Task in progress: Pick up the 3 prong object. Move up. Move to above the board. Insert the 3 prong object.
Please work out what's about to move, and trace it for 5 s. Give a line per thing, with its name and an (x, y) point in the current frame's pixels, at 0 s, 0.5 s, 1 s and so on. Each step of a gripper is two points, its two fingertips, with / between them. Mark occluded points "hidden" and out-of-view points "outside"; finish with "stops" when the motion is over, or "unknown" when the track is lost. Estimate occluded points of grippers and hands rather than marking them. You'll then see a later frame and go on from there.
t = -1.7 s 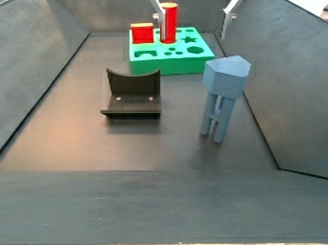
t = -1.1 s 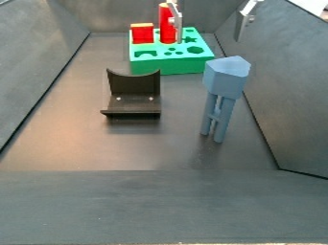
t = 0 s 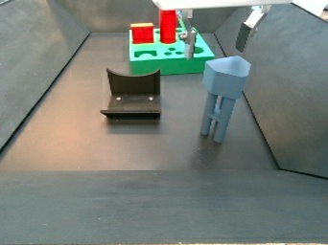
blue three-prong object: (223, 93) (223, 93) (223, 93) (222, 92) (223, 85) (227, 75) (230, 56) (234, 31) (224, 9) (205, 5) (190, 3)
gripper: (191, 56)/(236, 50) (198, 62)/(241, 55) (200, 82)/(241, 74) (213, 88)/(231, 84) (213, 83)/(231, 79) (215, 74)/(233, 71) (219, 50)/(240, 47) (221, 13)/(249, 10) outside outside outside

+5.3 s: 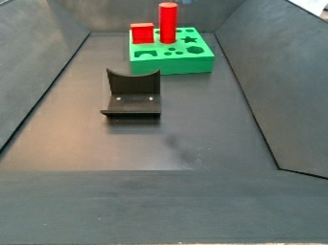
blue three-prong object: (183, 1) hidden hidden hidden (172, 1) (175, 4) (174, 8) (173, 12) (172, 18) (172, 21) (173, 23)
gripper: outside outside outside outside outside outside outside outside outside/(176, 2) (167, 3)/(177, 6) (168, 6)/(178, 9)

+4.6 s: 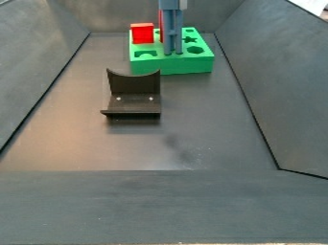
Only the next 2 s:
blue three-prong object: (173, 22) (173, 24) (173, 26) (173, 28) (172, 31)
gripper: (168, 4)/(177, 7) (168, 6)/(178, 9) (169, 9)/(178, 13) (167, 20)/(177, 23) (167, 26)/(178, 29)

